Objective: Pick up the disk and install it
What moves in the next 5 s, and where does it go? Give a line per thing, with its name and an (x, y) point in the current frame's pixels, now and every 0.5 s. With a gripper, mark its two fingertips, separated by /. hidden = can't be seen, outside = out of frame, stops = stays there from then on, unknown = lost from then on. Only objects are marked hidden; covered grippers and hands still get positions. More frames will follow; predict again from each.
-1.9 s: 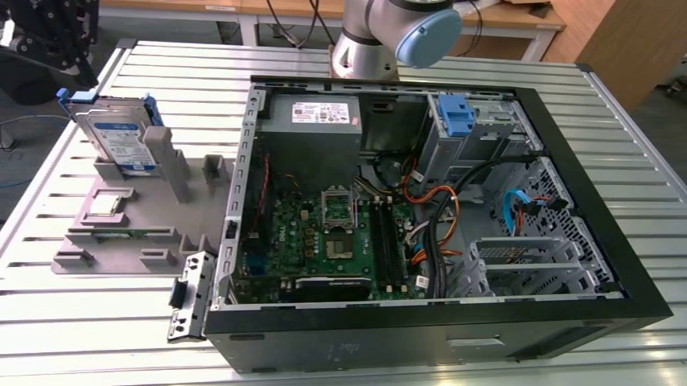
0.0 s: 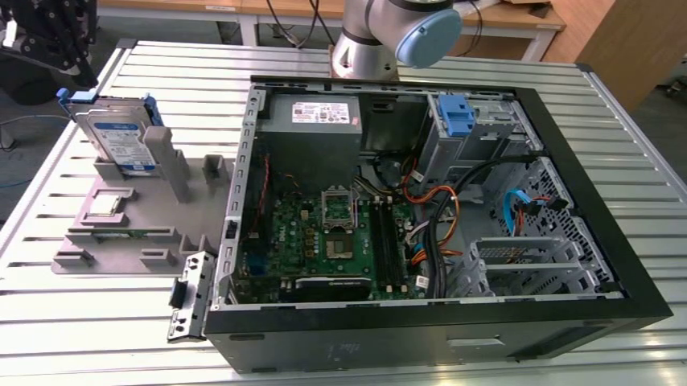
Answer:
black robot gripper: (89, 88)/(92, 85) (89, 88)/(92, 85) (89, 88)/(92, 85) (89, 88)/(92, 85) (90, 88)/(93, 85) (92, 89)/(95, 86) (94, 91)/(97, 88) (97, 92)/(100, 89) (99, 94)/(103, 91) (102, 96)/(105, 93) (105, 96)/(108, 93)

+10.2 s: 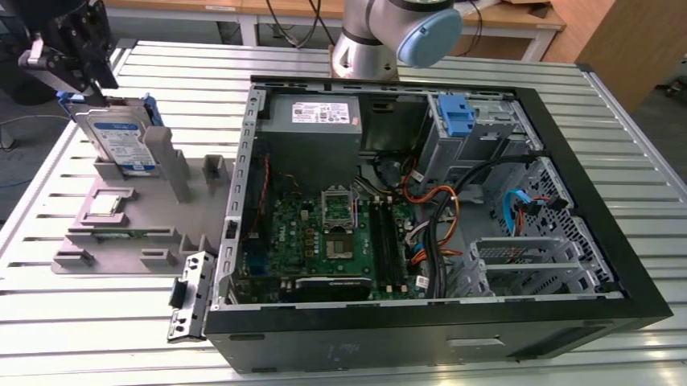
black robot gripper: (99, 106)/(112, 88) (99, 108)/(113, 87) (99, 110)/(113, 87) (100, 113)/(115, 90) (103, 117)/(118, 94) (106, 121)/(120, 99) (108, 124)/(122, 103) stops

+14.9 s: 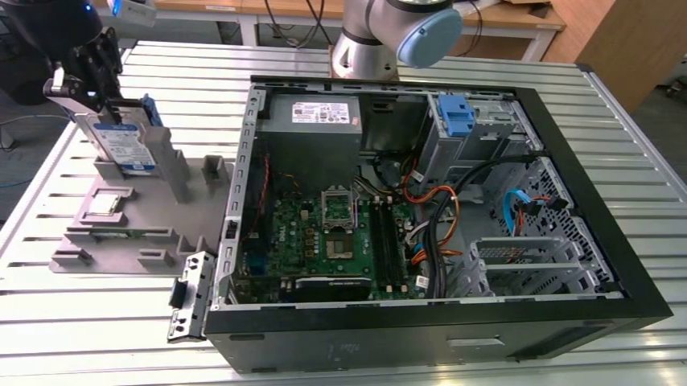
hard disk in blue caddy: (119, 136) (118, 135) (117, 133) (117, 133) (116, 133) (116, 133) (116, 132) (115, 131) (114, 130) (113, 127) (112, 124)
black robot gripper: (115, 123)/(121, 113) (114, 122)/(120, 111) (113, 121)/(119, 110) (112, 120)/(119, 109) (112, 120)/(118, 109) (112, 120)/(118, 109) (112, 119)/(118, 108) (111, 118)/(117, 108) (110, 117)/(116, 106) (109, 114)/(115, 103) (107, 112)/(114, 101)

